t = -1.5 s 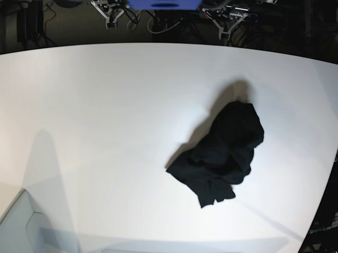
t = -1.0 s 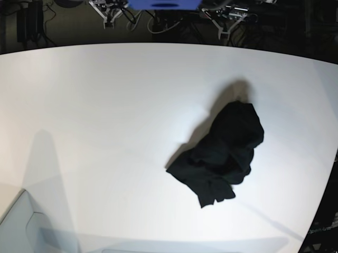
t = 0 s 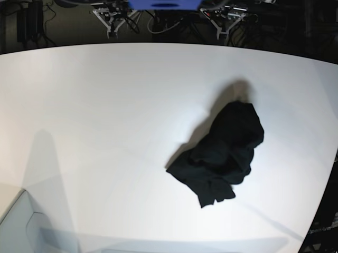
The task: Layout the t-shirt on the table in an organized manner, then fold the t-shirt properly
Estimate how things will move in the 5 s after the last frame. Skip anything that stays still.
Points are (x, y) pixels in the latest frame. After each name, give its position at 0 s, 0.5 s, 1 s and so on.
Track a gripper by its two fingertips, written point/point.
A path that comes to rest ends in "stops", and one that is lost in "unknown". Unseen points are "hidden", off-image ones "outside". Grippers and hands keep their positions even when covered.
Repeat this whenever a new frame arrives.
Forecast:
black t-shirt: (222, 154) (222, 154) (222, 154) (222, 154) (222, 154) (222, 154) (222, 154) (222, 154) (222, 154) (221, 157) (220, 166)
robot's left gripper: (217, 19)/(217, 19) (217, 19)/(217, 19) (232, 9)/(231, 9) (253, 30)/(253, 30) (264, 62)/(264, 62) (277, 73)/(277, 73) (292, 74)/(281, 74) (293, 79)/(281, 80) (290, 81)/(279, 82) stops
robot's right gripper: (120, 17)/(120, 17) (120, 6)/(120, 6) outside (88, 28)/(87, 28) (111, 79)/(110, 80) (199, 113)/(198, 114) (237, 133)/(222, 141) (226, 153)/(212, 157) (235, 148)/(220, 152) (231, 145)/(220, 148) (220, 189)/(219, 190)

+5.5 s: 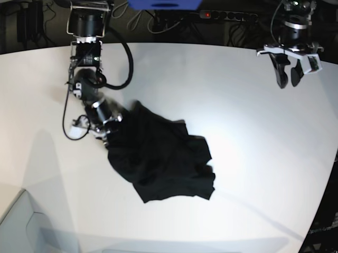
black t-shirt: (160, 155) (154, 157) (149, 154) (146, 152) (146, 152) (146, 152) (145, 153) (160, 152) (207, 145) (227, 140) (232, 137)
robot's left gripper: (291, 87)/(279, 88) (289, 98)/(279, 100) (289, 98)/(278, 100) (272, 118)/(242, 118) (222, 141)/(194, 138) (186, 150)/(159, 148) (164, 156)/(162, 156) (206, 188)/(205, 188) (276, 166)/(275, 167) (297, 138)/(296, 139) (296, 135)/(295, 136)
robot's right gripper: (119, 153)/(119, 152) (98, 163)/(98, 163) (96, 170)/(94, 165) (77, 166)/(73, 158) (68, 140)/(63, 132) (60, 126)/(54, 118) (50, 119)/(45, 111) (51, 121)/(46, 113) (100, 119)/(91, 114) (158, 109)/(142, 111) (177, 104)/(162, 106)

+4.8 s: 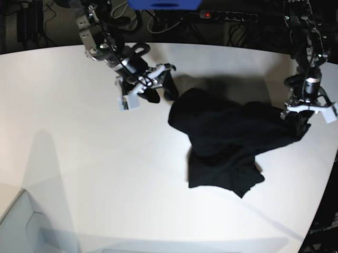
black t-shirt: (232, 137) (232, 137) (231, 138) (197, 171) (173, 192) (183, 161) (175, 127) (173, 122) (172, 120) stops
robot's left gripper: (296, 135)/(295, 136) (296, 136)/(295, 136) (296, 145)/(296, 146) (276, 185)/(275, 185) (280, 246)/(279, 247) (273, 182)/(272, 182) (263, 110)/(254, 113) (305, 127)/(295, 135) (295, 140)/(289, 150) (260, 166)/(248, 174) (254, 164)/(233, 170)
robot's right gripper: (175, 99)/(160, 102) (178, 110)/(163, 111) (168, 114)/(167, 114) (114, 182)/(113, 182) (59, 245)/(58, 245) (94, 162)/(94, 162) (116, 101)/(114, 100) (88, 92)/(79, 90) (61, 95)/(48, 90) (61, 98)/(47, 93) (63, 99)/(49, 94)

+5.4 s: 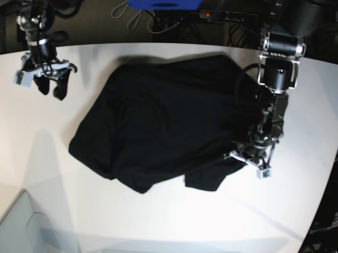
black t-shirt: (171, 120) (199, 130) (209, 132) (209, 132) (208, 131) (170, 118) (145, 110) (145, 110) (144, 111) (145, 118) (147, 129)
robot's left gripper: (243, 164)/(241, 165) (296, 198)/(295, 198) (304, 161)/(294, 170) (325, 171)/(316, 182) (325, 166)/(315, 176) (323, 163)/(313, 173) (254, 182)/(239, 187) (189, 179)/(174, 180) (166, 174)/(151, 171) (190, 168)/(176, 167) (212, 154)/(197, 151)
robot's right gripper: (63, 99)/(49, 94) (68, 104)/(54, 100) (91, 110)/(76, 107) (149, 90)/(132, 90) (174, 93)/(159, 95) (90, 114)/(88, 114) (69, 151)/(55, 148) (56, 136)/(39, 132) (95, 114)/(77, 113) (135, 95)/(117, 96) (114, 125)/(97, 124)

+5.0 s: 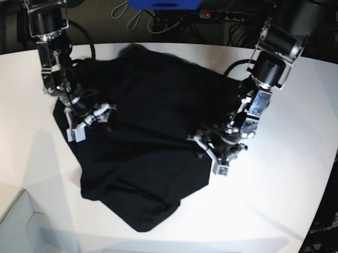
black t-shirt: (147, 129) (130, 135) (116, 137) (117, 137) (118, 136) (119, 136) (125, 138) (130, 140) (135, 141) stops
robot's left gripper: (212, 154)/(197, 151) (242, 146)/(226, 147) (215, 143)/(201, 146) (203, 155)/(190, 159) (186, 153)/(172, 155) (190, 158)/(189, 158) (201, 198)/(201, 198) (194, 203)/(187, 204) (215, 199)/(183, 199) (208, 139)/(180, 140) (208, 149)/(184, 151)
robot's right gripper: (114, 125)/(97, 124) (84, 155)/(68, 153) (97, 136)/(79, 136) (107, 107)/(89, 108) (109, 110)/(90, 110) (106, 102)/(89, 101) (103, 109)/(86, 107) (98, 105)/(82, 104) stops

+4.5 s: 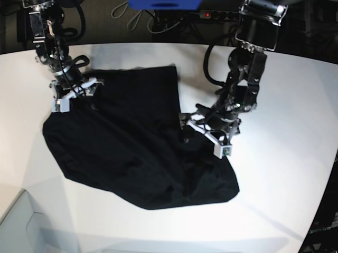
black t-shirt: (135, 141) (135, 141) (141, 139) (152, 134) (163, 129) (165, 129) (166, 130) (166, 130) (166, 130) (166, 129) (163, 127)
robot's left gripper: (209, 140)/(181, 140) (207, 149)/(182, 151) (211, 145)/(211, 145) (276, 154)/(275, 155) (309, 142)/(308, 142) (306, 128)/(302, 129) outside/(326, 164) (299, 176)/(284, 183) (276, 180)/(262, 185) (263, 172)/(259, 174) (260, 181)/(258, 182)
robot's right gripper: (100, 106)/(83, 105) (100, 106)/(82, 105) (99, 108)/(82, 107) (99, 110)/(82, 109) (79, 116)/(62, 115) (97, 119)/(79, 117) (115, 110)/(97, 110) (115, 108)/(97, 107) (115, 104)/(97, 103) (113, 101)/(96, 101) (112, 102)/(95, 101)

